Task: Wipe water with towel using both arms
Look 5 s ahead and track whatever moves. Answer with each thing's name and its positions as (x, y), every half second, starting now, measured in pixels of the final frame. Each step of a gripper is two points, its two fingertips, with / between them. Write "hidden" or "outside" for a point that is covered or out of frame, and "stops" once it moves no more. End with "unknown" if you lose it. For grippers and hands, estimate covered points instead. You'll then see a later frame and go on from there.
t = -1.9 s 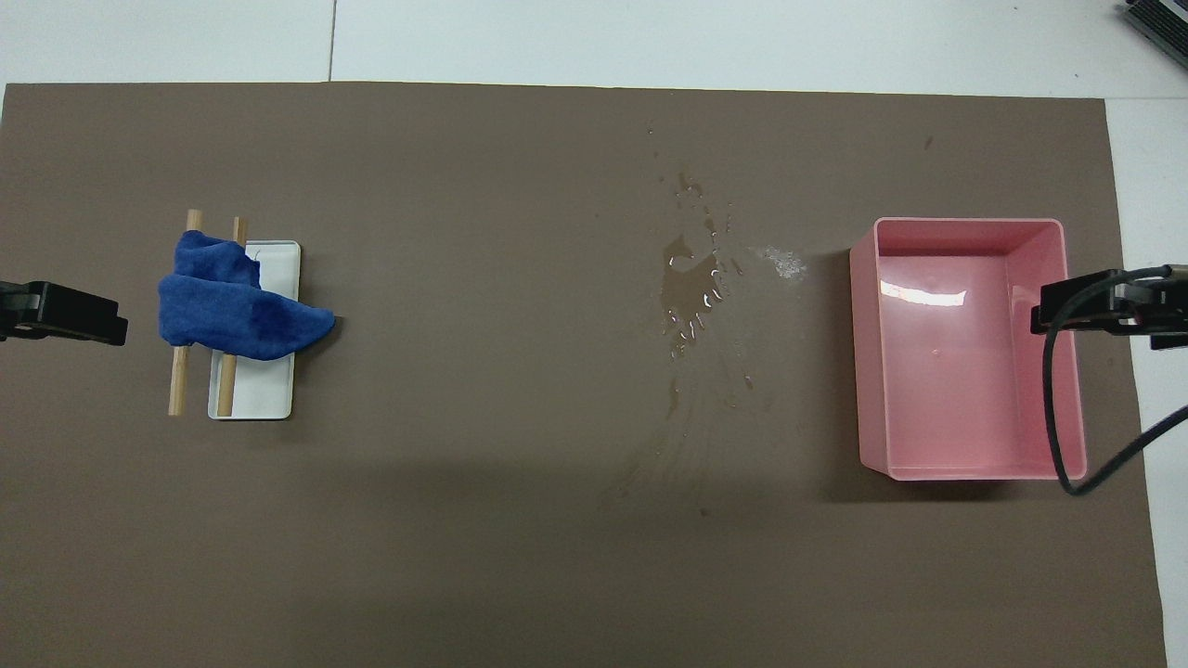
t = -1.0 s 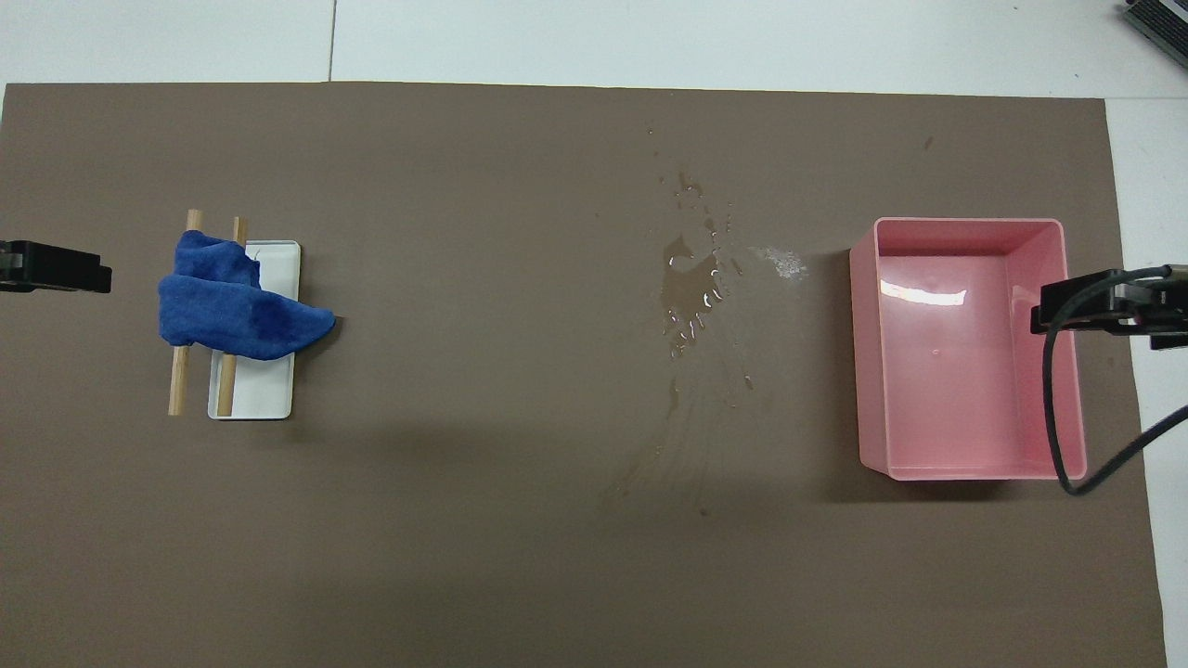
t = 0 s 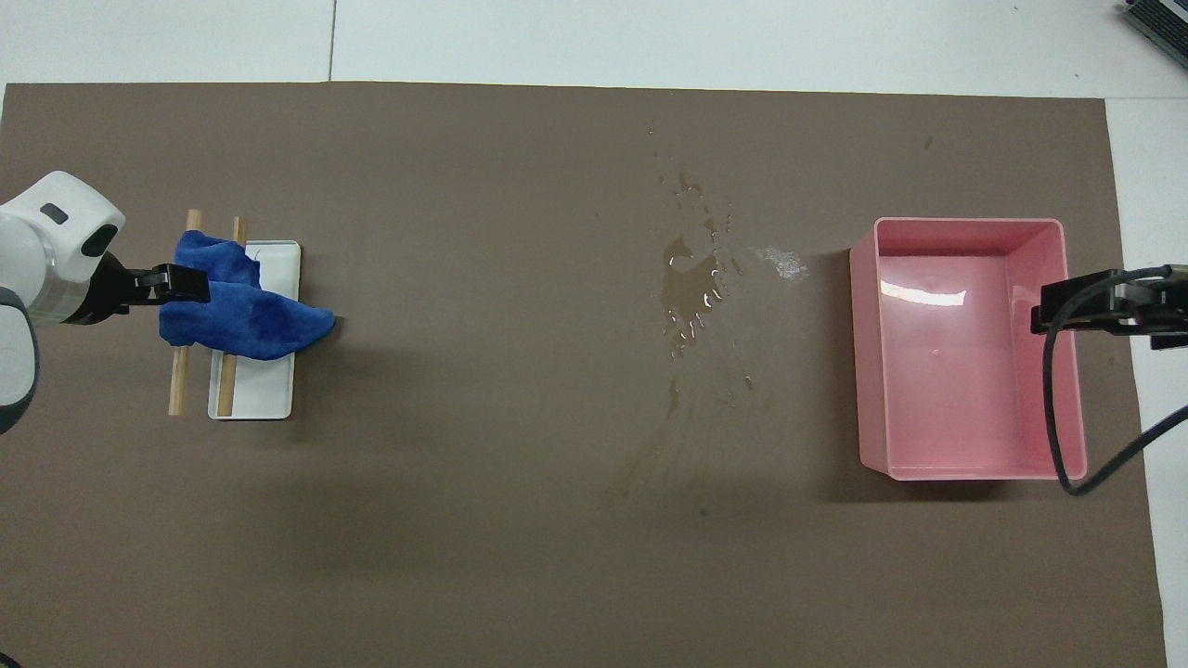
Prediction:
blue towel: (234, 306) (235, 305) (235, 304) (227, 301) (261, 301) (343, 307) (435, 296) (513, 285) (573, 312) (598, 333) (598, 338)
robot's left gripper: (207, 300)/(132, 312) (215, 298)/(153, 307) (195, 299)/(170, 303) (180, 296)/(167, 298) (184, 278)/(172, 285) (298, 278)/(293, 293) (408, 253)/(408, 271) (455, 239)/(458, 257) (535, 275)/(537, 294) (571, 305)/(571, 324) (563, 307)/(563, 326)
robot's right gripper: (1153, 336)/(1040, 322) (1153, 336)/(1040, 322) (1153, 336)/(1040, 322) (1153, 336)/(1040, 322) (1152, 336)/(1039, 322) (1111, 339)/(1002, 327) (943, 332)/(843, 339) (790, 318)/(699, 352) (688, 298)/(612, 365) (641, 281)/(568, 354) (618, 300)/(584, 335)

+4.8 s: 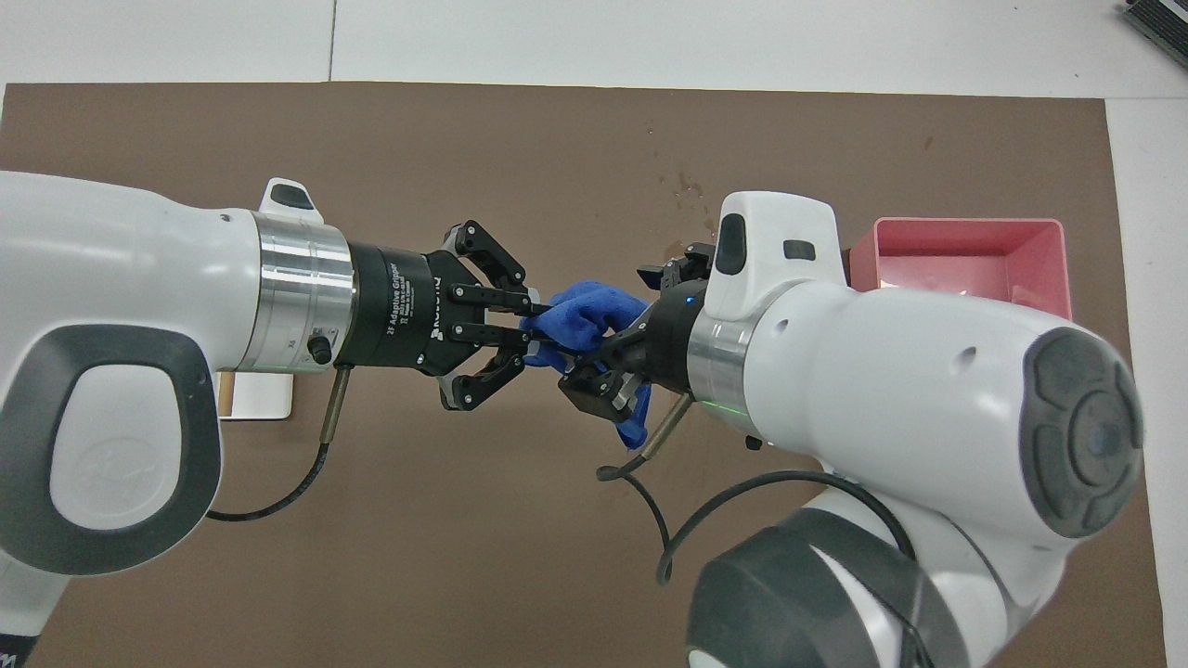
blue towel: (596, 340) (601, 335) (607, 330) (661, 351) (702, 351) (702, 353) (695, 353) (685, 340) (679, 308) (682, 276) (685, 247)
robot's left gripper: (564, 309)/(564, 328) (565, 304)/(565, 324) (545, 275)/(546, 335) (383, 193)/(387, 303) (222, 175)/(185, 265) (186, 245)/(96, 283) (145, 316)/(37, 321) (142, 337)/(34, 329) stops
robot's right gripper: (633, 289)/(578, 346) (603, 313)/(590, 326) (634, 331)/(621, 338) (695, 360)/(683, 367) (721, 349)/(710, 354) (715, 349)/(705, 352) (699, 347)/(689, 351) (690, 325)/(680, 329) (683, 297)/(673, 300) (690, 263)/(681, 266) (694, 229)/(684, 231)

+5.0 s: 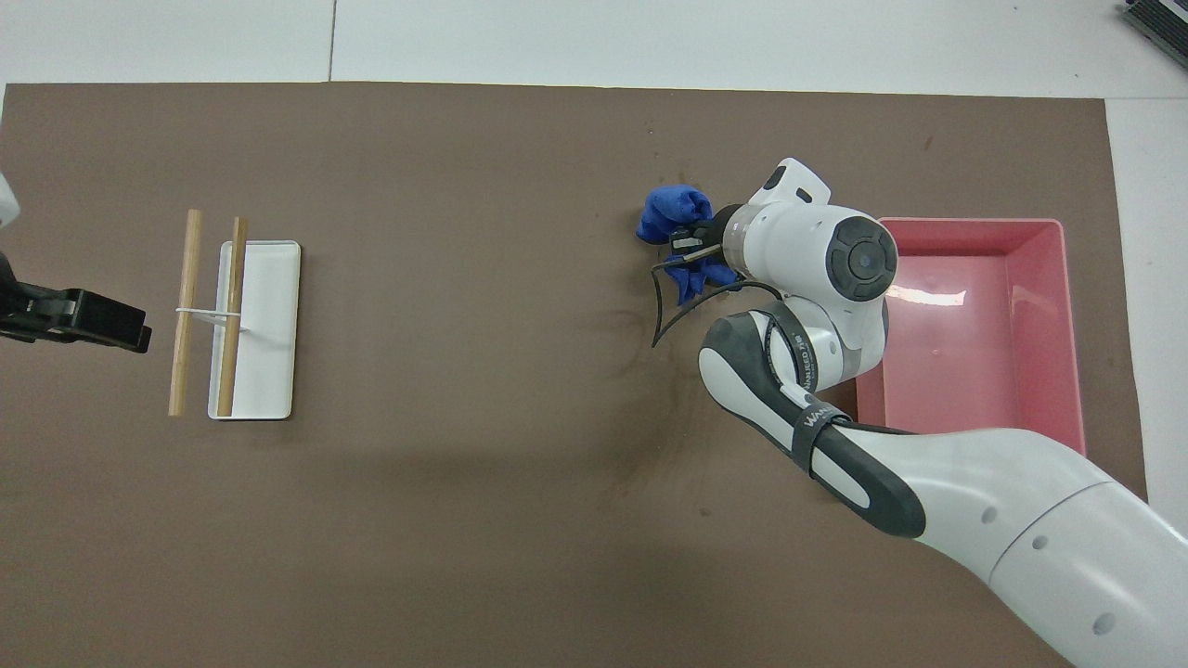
blue towel: (685, 236) (690, 223) (689, 184) (713, 185) (878, 252) (971, 299) (957, 329) (933, 341) stops
robot's right gripper: (694, 227)/(684, 229) (704, 200)/(694, 202) (697, 176)/(688, 177) (737, 190)/(726, 192) (901, 270)/(887, 271) (1019, 306)/(1006, 305) (961, 334)/(949, 333) (1000, 332)/(943, 325) (1006, 330)/(924, 320) (985, 297)/(890, 285) (1075, 304)/(967, 285)

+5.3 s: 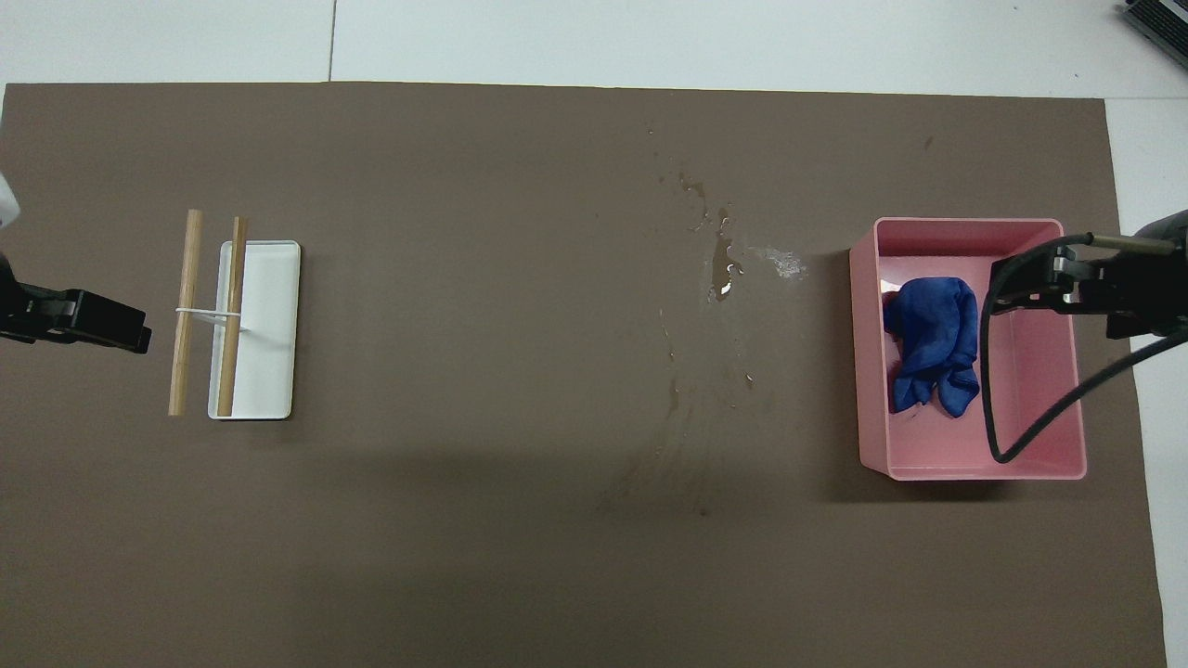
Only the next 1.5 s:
robot's right gripper: (1119, 329)/(1005, 307) (1150, 351)/(1035, 336) (1141, 354)/(1028, 340) (1138, 356)/(1026, 342)

